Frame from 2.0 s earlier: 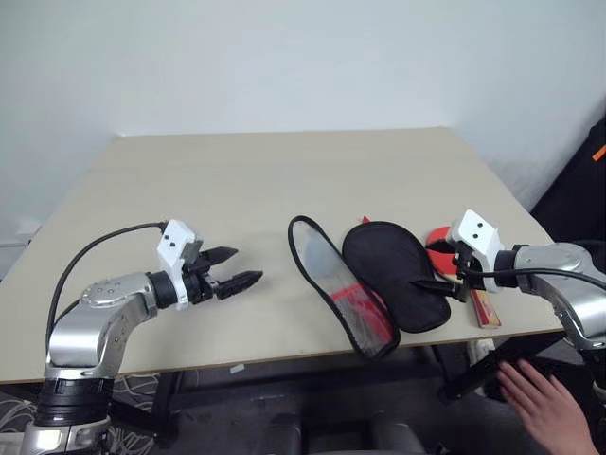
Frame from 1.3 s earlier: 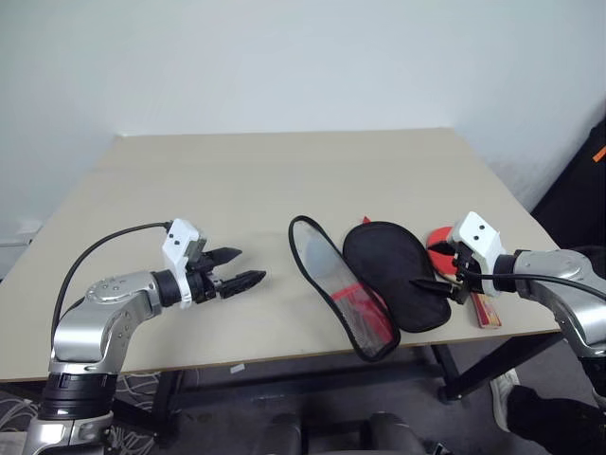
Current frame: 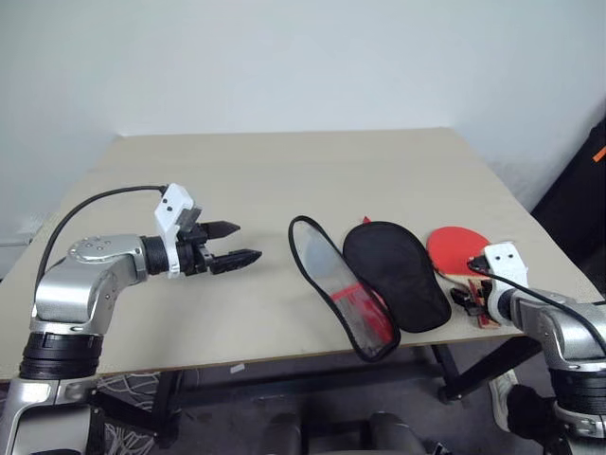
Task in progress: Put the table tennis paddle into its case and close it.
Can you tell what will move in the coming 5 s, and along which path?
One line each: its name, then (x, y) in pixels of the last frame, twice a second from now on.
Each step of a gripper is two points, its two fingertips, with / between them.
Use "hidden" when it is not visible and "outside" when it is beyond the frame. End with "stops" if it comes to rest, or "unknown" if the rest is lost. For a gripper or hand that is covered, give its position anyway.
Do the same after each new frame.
red table tennis paddle: (464, 265) (475, 264) (492, 232) (394, 232) (385, 250) (383, 261) stops
red and black paddle case: (370, 282) (374, 283) (365, 282) (365, 282) (365, 282) (365, 282) (365, 282) (369, 280) (378, 274) (389, 269) (393, 275)
left gripper: (241, 227)/(262, 253) (247, 227)/(269, 253) (255, 227)/(275, 252) (256, 225)/(276, 251) (256, 227)/(276, 253) (257, 229)/(278, 254) (258, 229)/(279, 254) (274, 227)/(292, 249) (312, 222)/(323, 238) (356, 216)/(363, 226) (368, 198)/(374, 208)
right gripper: (452, 291)/(485, 281) (479, 287)/(492, 284) (487, 261)/(503, 257) (403, 263)/(416, 257) (395, 280)/(408, 275) (394, 293)/(408, 286) (394, 291)/(412, 275) (406, 257)/(435, 231) (447, 197)/(489, 175) (482, 149)/(533, 132) (468, 155)/(516, 138)

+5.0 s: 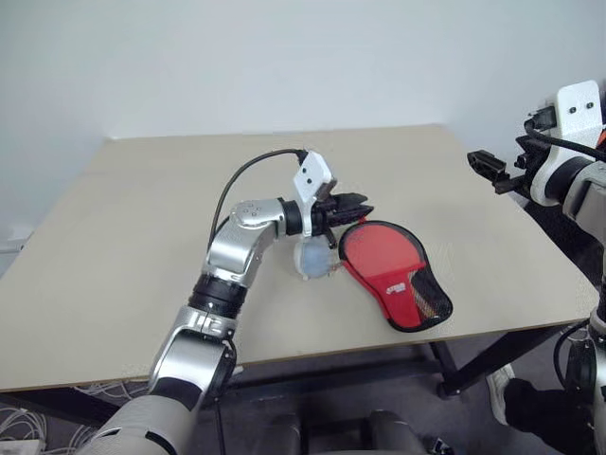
red table tennis paddle: (386, 264) (386, 264) (386, 264) (386, 264) (388, 264) (389, 265) (388, 268) (381, 275) (375, 282) (374, 305) (372, 311)
red and black paddle case: (393, 275) (393, 275) (393, 275) (393, 275) (394, 275) (396, 276) (394, 279) (386, 286) (378, 293) (378, 321) (377, 329)
left gripper: (368, 198)/(374, 208) (355, 282)/(376, 310) (367, 316)/(390, 334) (385, 323)/(401, 329) (395, 316)/(407, 321) (406, 306)/(415, 311) (402, 306)/(408, 311) (379, 315)/(384, 320) (356, 324)/(361, 329) (355, 358)/(360, 363) (350, 359)/(358, 370)
right gripper: (468, 155)/(516, 138) (449, 166)/(494, 151) (436, 171)/(479, 157) (435, 171)/(478, 158) (429, 170)/(472, 158) (423, 170)/(466, 158) (417, 167)/(459, 157) (414, 166)/(456, 156) (411, 165)/(453, 156) (382, 177)/(420, 166) (374, 176)/(412, 165)

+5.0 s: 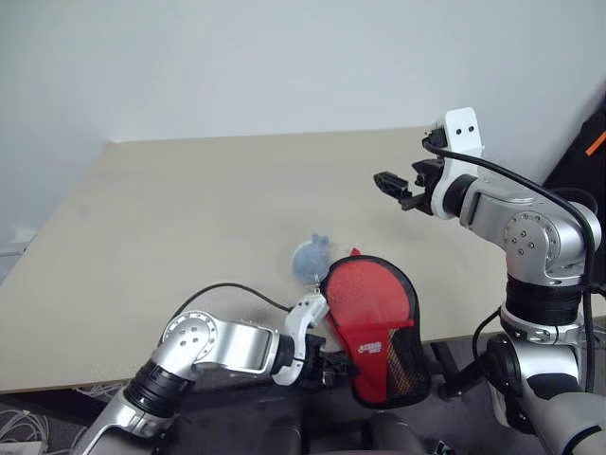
blue plush zipper charm: (311, 261) (311, 261) (311, 261) (311, 261) (307, 265) (299, 272) (294, 274) (303, 263) (308, 256) (312, 249) (316, 245)
left gripper: (350, 359)/(358, 370) (333, 341)/(342, 350) (354, 330)/(360, 336) (374, 318)/(379, 322) (376, 311)/(380, 314) (369, 305)/(373, 309) (363, 301)/(366, 304) (362, 297)/(366, 301) (363, 292)/(366, 295) (365, 283)/(368, 287) (370, 285)/(374, 289)
right gripper: (374, 176)/(412, 165) (371, 176)/(407, 164) (348, 203)/(378, 186) (325, 229)/(349, 208) (310, 254)/(330, 231) (296, 272)/(314, 247) (288, 278)/(304, 254) (301, 262)/(309, 251) (309, 253)/(313, 247) (313, 246)/(317, 240) (315, 240)/(320, 234)

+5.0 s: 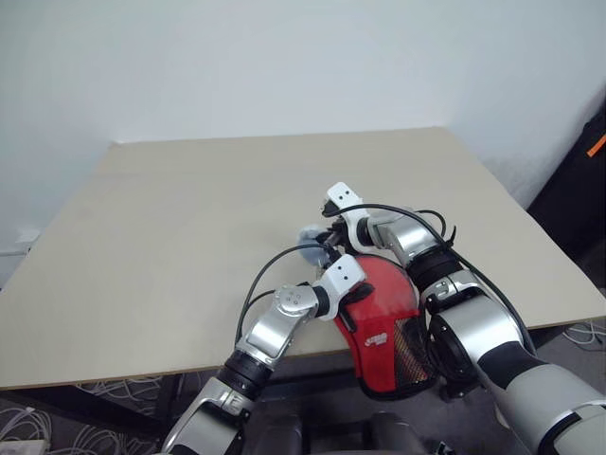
red table tennis paddle: (376, 301) (376, 301) (377, 301) (379, 301) (383, 300) (391, 300) stops
blue plush zipper charm: (316, 245) (315, 238) (341, 225) (375, 217) (408, 221) (435, 228) (441, 237) (445, 248) (450, 259) (452, 271) (449, 275)
left gripper: (370, 285)/(374, 289) (374, 285)/(378, 289) (374, 285)/(378, 289) (377, 284)/(381, 288) (380, 283)/(383, 287) (386, 284)/(390, 288) (387, 285)/(391, 289) (387, 285)/(390, 289) (385, 283)/(389, 287) (381, 281)/(385, 285) (371, 279)/(375, 283)
right gripper: (315, 240)/(320, 234) (312, 234)/(316, 228) (334, 226)/(338, 219) (366, 219)/(369, 212) (400, 219)/(402, 212) (427, 225)/(429, 218) (435, 233)/(437, 226) (440, 244)/(442, 237) (450, 256)/(452, 249) (454, 271)/(456, 265) (453, 278)/(456, 272)

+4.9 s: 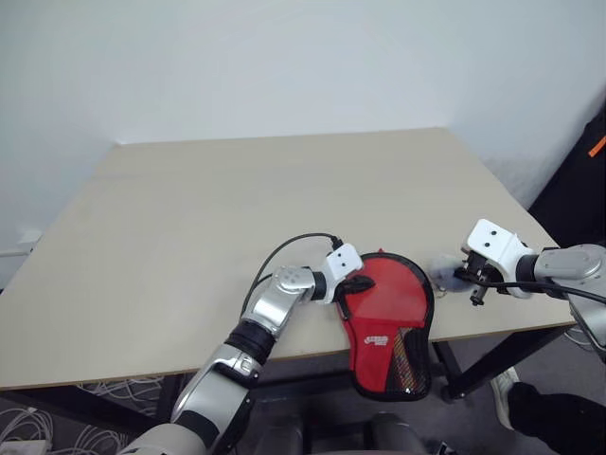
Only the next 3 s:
blue plush zipper charm: (449, 273) (449, 282) (447, 312) (445, 343) (442, 389) (426, 426) (424, 352)
left gripper: (371, 279)/(375, 283) (369, 280)/(373, 283) (370, 280)/(374, 283) (371, 280)/(375, 283) (371, 281)/(375, 284) (371, 282)/(375, 285) (347, 260)/(358, 280)
right gripper: (453, 276)/(455, 270) (454, 285)/(456, 280) (456, 318)/(458, 308) (459, 350)/(460, 336) (459, 400)/(457, 382) (445, 445)/(440, 424) (410, 307)/(424, 266)

